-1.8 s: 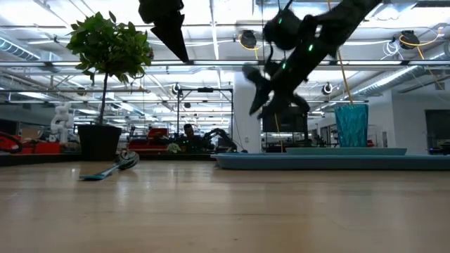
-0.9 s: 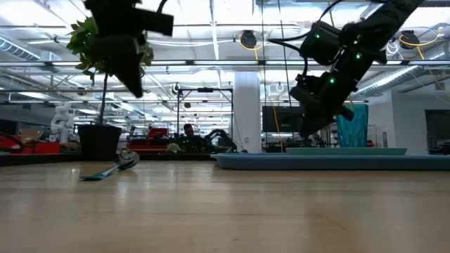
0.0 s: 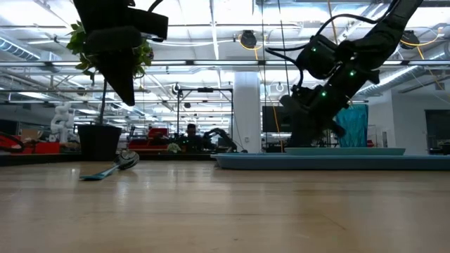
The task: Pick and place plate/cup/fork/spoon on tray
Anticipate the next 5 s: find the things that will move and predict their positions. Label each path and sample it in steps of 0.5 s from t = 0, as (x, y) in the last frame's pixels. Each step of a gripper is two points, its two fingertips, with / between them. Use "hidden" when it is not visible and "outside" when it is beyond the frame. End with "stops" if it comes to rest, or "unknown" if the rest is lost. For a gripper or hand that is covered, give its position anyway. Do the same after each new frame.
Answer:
spoon with teal handle: (112, 167) (112, 167) (112, 167) (112, 167) (112, 167) (110, 167) (163, 120) (228, 101) (247, 126) (245, 142) (245, 153)
robot's left gripper: (132, 106)/(132, 106) (131, 105)/(131, 105) (124, 134)/(125, 134) (121, 137)/(127, 137) (113, 161)/(127, 160) (115, 177)/(121, 177) (169, 122)/(169, 122) (236, 94)/(237, 94) (260, 122)/(260, 122) (244, 141)/(245, 140) (245, 159)/(245, 159)
robot's right gripper: (292, 142)/(292, 142) (291, 137)/(291, 137) (292, 144)/(292, 144) (283, 119)/(283, 119) (301, 93)/(301, 93) (317, 87)/(317, 87) (316, 84)/(316, 84) (328, 99)/(328, 99) (328, 66)/(328, 66) (328, 62)/(328, 62) (329, 60)/(329, 60)

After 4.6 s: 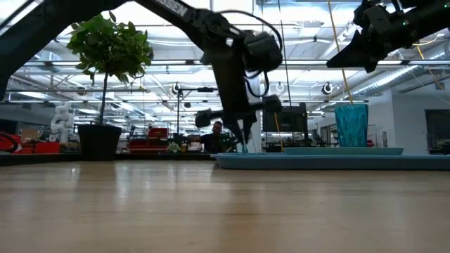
spoon with teal handle: (245, 143) (245, 155) stops
robot's left gripper: (245, 144)/(245, 144) (243, 159)/(245, 158) (241, 159)/(247, 158) (253, 87)/(258, 86) (264, 54)/(265, 55) (252, 65)/(252, 65) (210, 63)/(210, 63) (208, 57)/(209, 56) (206, 43)/(207, 42) (207, 40)/(207, 38) (208, 37)/(208, 35)
robot's right gripper: (328, 61)/(328, 61) (329, 59)/(329, 59) (329, 59)/(329, 59) (333, 55)/(333, 55) (331, 64)/(331, 64) (342, 75)/(342, 75) (351, 69)/(351, 69) (361, 63)/(361, 63) (361, 43)/(361, 43) (358, 50)/(358, 50) (355, 67)/(355, 67)

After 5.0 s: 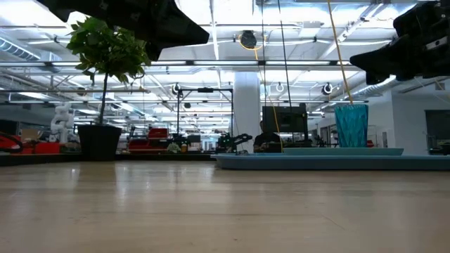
robot's left gripper: (208, 37)/(208, 35) (180, 43)/(180, 41) (143, 53)/(142, 52) (119, 45)/(117, 43) (115, 52)/(113, 51) (107, 38)/(105, 36) (100, 36)/(98, 34) (107, 52)/(106, 51) (106, 59)/(105, 58) stops

